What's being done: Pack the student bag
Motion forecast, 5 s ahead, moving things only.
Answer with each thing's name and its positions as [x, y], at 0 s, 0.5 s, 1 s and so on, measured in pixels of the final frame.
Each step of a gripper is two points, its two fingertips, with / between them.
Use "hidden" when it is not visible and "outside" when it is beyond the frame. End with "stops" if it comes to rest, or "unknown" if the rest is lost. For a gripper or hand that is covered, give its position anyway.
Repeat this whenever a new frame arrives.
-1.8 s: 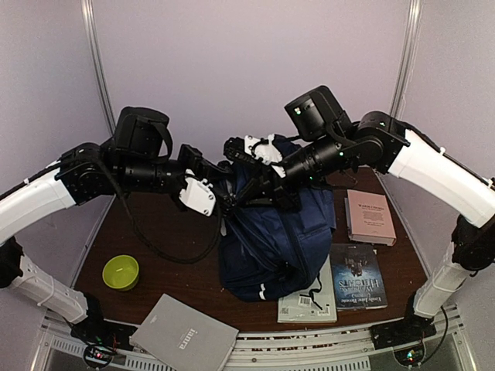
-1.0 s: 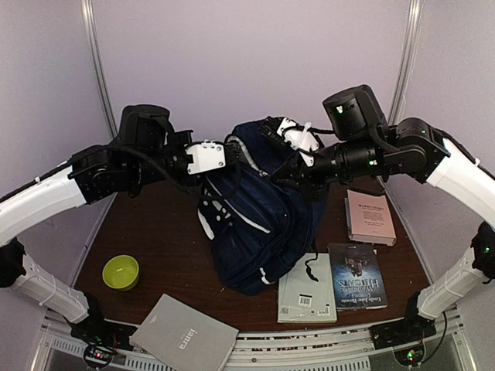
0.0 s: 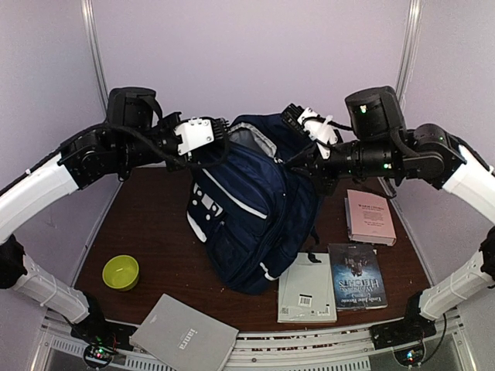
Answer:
navy blue backpack: [255, 200] [258, 204] [260, 207] [262, 210] stops
left gripper: [230, 141]/[230, 145] [226, 153]/[226, 158] [222, 165]/[222, 170] [220, 170]/[220, 175] [218, 176]/[218, 180] [215, 179]/[215, 183] [211, 180]/[211, 185] [211, 181]/[211, 186] [210, 183]/[210, 188] [208, 176]/[208, 180] [203, 173]/[203, 178]
right gripper: [285, 162]/[287, 168] [284, 173]/[287, 178] [284, 183]/[286, 188] [285, 189]/[287, 194] [285, 191]/[286, 195] [283, 191]/[284, 196] [280, 192]/[282, 196] [279, 193]/[280, 197] [276, 193]/[278, 197] [292, 200]/[293, 206] [290, 198]/[291, 204]

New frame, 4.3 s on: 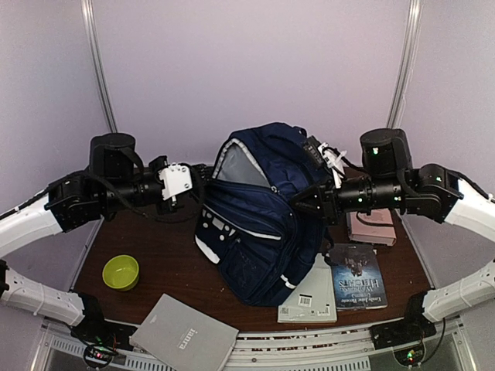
left gripper: [210, 177]/[210, 182] [205, 174]/[205, 179] [203, 173]/[203, 178] [203, 174]/[203, 179] [204, 175]/[204, 180] [205, 177]/[205, 181] [205, 177]/[205, 182] [205, 177]/[205, 182] [205, 177]/[205, 181] [203, 173]/[203, 178] [198, 167]/[198, 171]
right gripper: [289, 201]/[291, 206] [294, 200]/[296, 206] [279, 195]/[281, 201] [272, 191]/[273, 197] [269, 188]/[270, 194] [271, 187]/[272, 192] [275, 185]/[276, 190] [273, 187]/[274, 192] [279, 192]/[280, 196] [296, 221]/[297, 226] [289, 247]/[290, 253]

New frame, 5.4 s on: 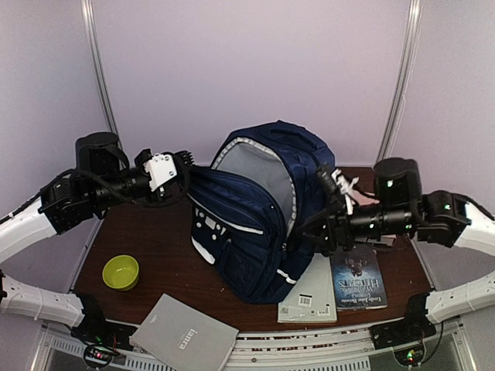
navy blue backpack: [261, 210] [261, 212] [264, 216] [250, 228] [236, 239] [233, 245] [237, 248] [238, 248] [238, 248] [238, 248] [233, 247]
pale green notebook with barcode: [306, 287] [306, 287] [306, 287] [306, 287] [306, 287] [306, 287] [306, 287] [306, 287] [305, 286] [303, 285] [292, 284]
left gripper: [193, 165]/[193, 170] [193, 166]/[193, 171] [197, 162]/[197, 167] [203, 169]/[202, 174] [209, 176]/[207, 180] [223, 206]/[218, 211] [242, 253]/[232, 259] [269, 308]/[262, 311] [279, 310]/[272, 317] [282, 311]/[276, 320] [289, 301]/[285, 316]
right gripper: [300, 226]/[302, 236] [280, 189]/[287, 201] [291, 167]/[299, 178] [286, 190]/[293, 199] [281, 213]/[285, 220] [293, 240]/[296, 245] [319, 269]/[322, 274] [320, 285]/[325, 296] [315, 293]/[324, 307] [308, 304]/[320, 317] [303, 299]/[318, 313]

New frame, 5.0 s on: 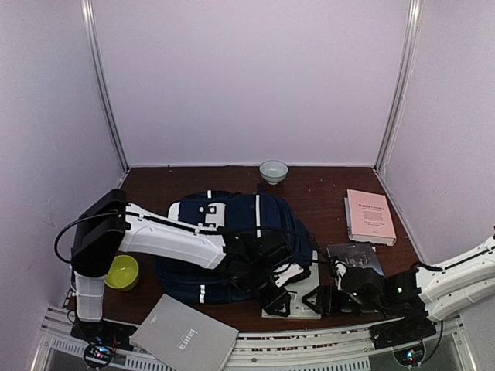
navy blue backpack: [232, 247] [232, 247] [232, 247] [232, 246] [240, 247] [251, 249] [255, 249] [251, 248] [248, 247] [246, 247] [229, 235]
pale green notebook with barcode: [292, 284] [292, 283] [292, 282] [292, 279] [307, 276] [325, 272] [335, 268] [336, 262] [334, 245] [332, 226] [324, 232]
left gripper: [290, 300]/[286, 315] [267, 294]/[259, 303] [266, 293]/[258, 302] [267, 292]/[259, 301] [284, 288]/[277, 297] [303, 284]/[296, 294] [312, 282]/[305, 292] [311, 281]/[303, 291] [277, 277]/[267, 287] [236, 272]/[222, 283] [222, 240]/[206, 253]
right gripper: [302, 298]/[318, 313] [306, 293]/[319, 307] [303, 290]/[318, 303] [306, 285]/[320, 297] [321, 281]/[335, 295] [336, 279]/[348, 294] [340, 280]/[350, 292] [338, 276]/[348, 284] [338, 260]/[346, 264] [338, 242]/[345, 241] [333, 247]/[340, 244]

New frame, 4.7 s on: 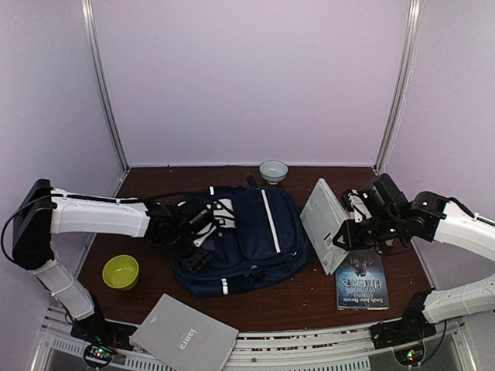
navy blue backpack: [238, 240] [221, 230] [221, 231] [218, 226] [216, 221] [214, 219] [211, 218] [208, 223] [214, 237] [227, 245] [232, 245]
pale green notebook with barcode: [326, 226] [322, 238] [324, 241] [327, 242] [330, 242] [329, 242] [328, 243] [301, 247] [258, 248] [228, 239] [234, 240]
left gripper: [210, 260]/[194, 273] [233, 222]/[217, 236] [269, 239]/[253, 251] [252, 226]/[235, 238] [235, 210]/[217, 224] [244, 226]/[226, 237] [246, 235]/[230, 244] [220, 218]/[211, 226] [219, 219]/[216, 224] [230, 221]/[228, 226] [237, 221]/[234, 225]
right gripper: [333, 241]/[340, 238] [333, 253]/[340, 249] [335, 256]/[342, 252] [339, 257]/[345, 253] [342, 258]/[349, 254] [341, 258]/[348, 254] [339, 258]/[346, 254] [315, 260]/[322, 257] [273, 259]/[280, 255] [239, 242]/[245, 239] [269, 230]/[275, 234]

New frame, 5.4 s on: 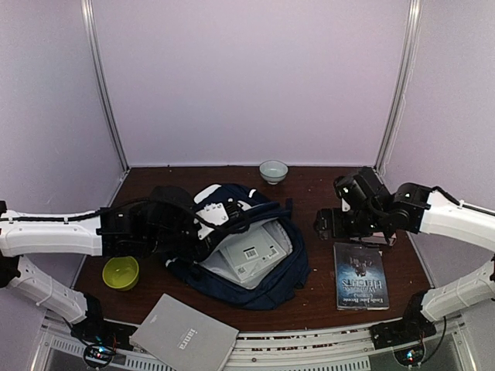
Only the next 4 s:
navy blue backpack: [237, 247] [233, 242] [231, 239] [231, 239] [230, 239] [225, 238] [223, 238] [220, 237] [218, 236]
blue Wuthering Heights book: [360, 276] [360, 276] [360, 276] [360, 276] [354, 279] [324, 291] [323, 291] [315, 293] [310, 290]
left gripper: [246, 223]/[244, 228] [223, 208]/[220, 213] [230, 213]/[222, 227] [268, 238]/[258, 253] [299, 263]/[289, 272] [294, 289]/[287, 297] [299, 303]/[292, 311] [289, 300]/[283, 309] [282, 295]/[276, 304]
right gripper: [315, 225]/[320, 237] [347, 248]/[350, 265] [335, 249]/[336, 265] [338, 249]/[338, 264] [351, 252]/[354, 266] [319, 258]/[324, 269] [322, 264]/[326, 274] [319, 269]/[326, 277] [319, 268]/[327, 275]

